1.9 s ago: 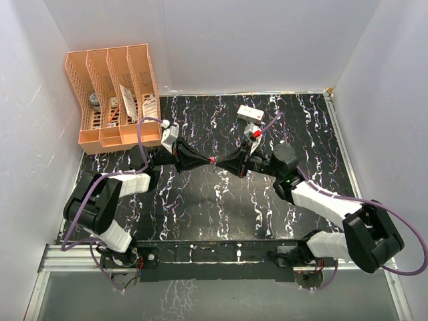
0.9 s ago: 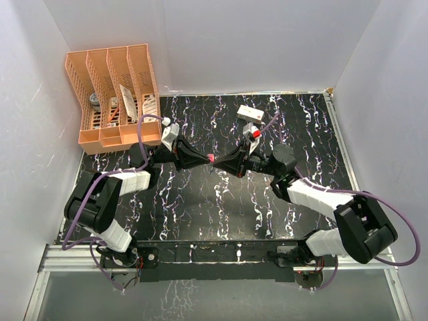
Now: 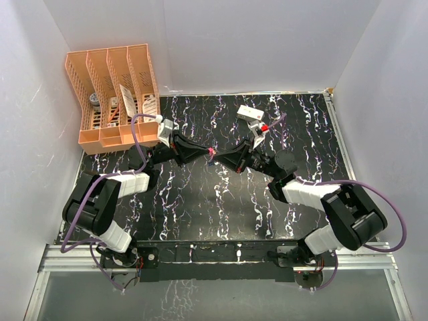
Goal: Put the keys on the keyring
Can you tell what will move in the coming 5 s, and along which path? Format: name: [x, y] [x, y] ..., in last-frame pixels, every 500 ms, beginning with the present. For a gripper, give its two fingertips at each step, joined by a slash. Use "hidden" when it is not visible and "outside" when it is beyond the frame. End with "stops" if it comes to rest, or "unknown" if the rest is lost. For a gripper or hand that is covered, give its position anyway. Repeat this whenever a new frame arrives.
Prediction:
pink strap with keyring: [211, 152] [209, 150] [209, 149] [208, 158] [205, 167] [208, 175] [216, 182] stops
key with blue tag: [211, 162] [210, 161] [216, 159] [220, 164] [223, 170] [228, 172] [234, 171] [243, 167] [244, 168] [240, 178] [234, 186]
robot's left gripper: [209, 149]/[210, 150] [209, 147]/[209, 147] [209, 147]/[209, 148] [210, 150]/[210, 150] [205, 164]/[206, 164] [195, 157]/[203, 160] [199, 164]/[206, 168] [214, 173]/[224, 182] [214, 169]/[228, 179] [199, 165]/[218, 172] [195, 164]/[216, 170]
robot's right gripper: [213, 157]/[213, 156] [212, 157]/[212, 156] [216, 152]/[216, 151] [222, 159]/[223, 158] [224, 164]/[225, 163] [225, 166]/[226, 165] [232, 166]/[233, 166] [246, 161]/[247, 161] [249, 159]/[249, 159] [239, 174]/[240, 174] [227, 198]/[228, 197]

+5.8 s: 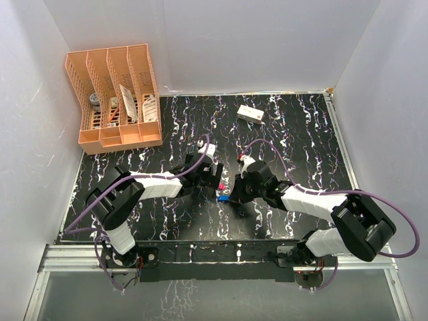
robot's right gripper: [229, 197]/[230, 197] [229, 197]/[230, 196] [229, 197]/[230, 196] [229, 197]/[230, 196] [229, 197]/[230, 196] [228, 196]/[229, 196] [224, 192]/[225, 192] stops

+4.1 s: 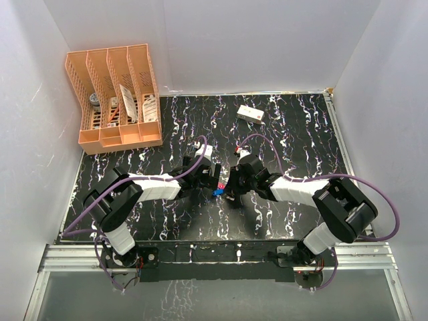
key with blue tag: [222, 193] [222, 194] [222, 194] [223, 195] [224, 194] [228, 191] [235, 187] [236, 189] [233, 193] [238, 194] [242, 195]
robot's right gripper: [224, 190]/[225, 190] [224, 190]/[224, 190] [224, 190]/[225, 191] [225, 191]/[226, 191] [228, 191]/[229, 191] [233, 188]/[234, 188] [240, 184]/[241, 184] [234, 180]/[235, 180] [237, 187]/[237, 186] [243, 191]/[244, 190] [240, 190]/[241, 190]

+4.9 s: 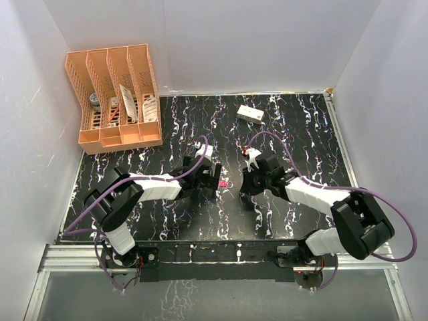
key with blue tag: [242, 195] [240, 193] [237, 191] [235, 190] [233, 189] [238, 189] [239, 189] [238, 190] [236, 192] stops
robot's right gripper: [241, 190]/[242, 190] [238, 188]/[239, 188] [235, 186]/[236, 186] [231, 182]/[231, 182] [230, 183]/[231, 183] [237, 182]/[237, 182] [238, 181]/[239, 181] [235, 186]/[236, 185] [233, 187]/[234, 187] stops

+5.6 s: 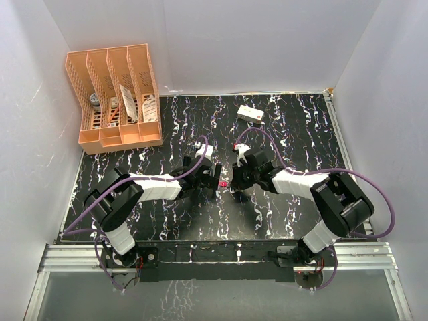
key with blue tag: [233, 190] [235, 189] [237, 188] [238, 187] [237, 186] [234, 184] [233, 183] [233, 182] [231, 181] hidden hidden
robot's right gripper: [231, 185]/[232, 184] [233, 183]/[234, 183] [234, 181]/[235, 181] [235, 179]/[236, 179] [236, 178]/[237, 177] [235, 174]/[235, 174] [235, 173]/[236, 172] [236, 173]/[237, 172] [233, 171]/[234, 171] stops

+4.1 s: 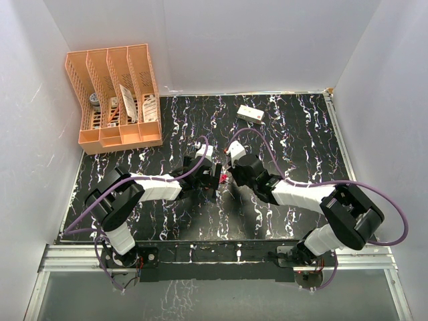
pink strap with keyring: [221, 180] [221, 179] [222, 177] [224, 175] [231, 171] [223, 180] [221, 182] [221, 182] [221, 183] stops
key with blue tag: [231, 181] hidden hidden hidden hidden hidden hidden hidden hidden hidden [235, 196]
robot's left gripper: [195, 174]/[216, 179] [194, 173]/[215, 178] [189, 176]/[211, 180] [183, 170]/[206, 173] [188, 166]/[210, 171] [198, 159]/[218, 166] [195, 163]/[216, 169] [188, 175]/[210, 178] [189, 177]/[211, 179] [187, 178]/[208, 181] [179, 168]/[200, 167]
robot's right gripper: [233, 171]/[234, 171] [231, 170]/[232, 170] [233, 168]/[234, 167] [235, 164]/[236, 163] [234, 156]/[235, 156] [235, 154]/[236, 154] [228, 164]/[229, 164] [221, 188]/[221, 187] [229, 190]/[230, 189] [230, 186]/[240, 182] [215, 191]/[223, 188]

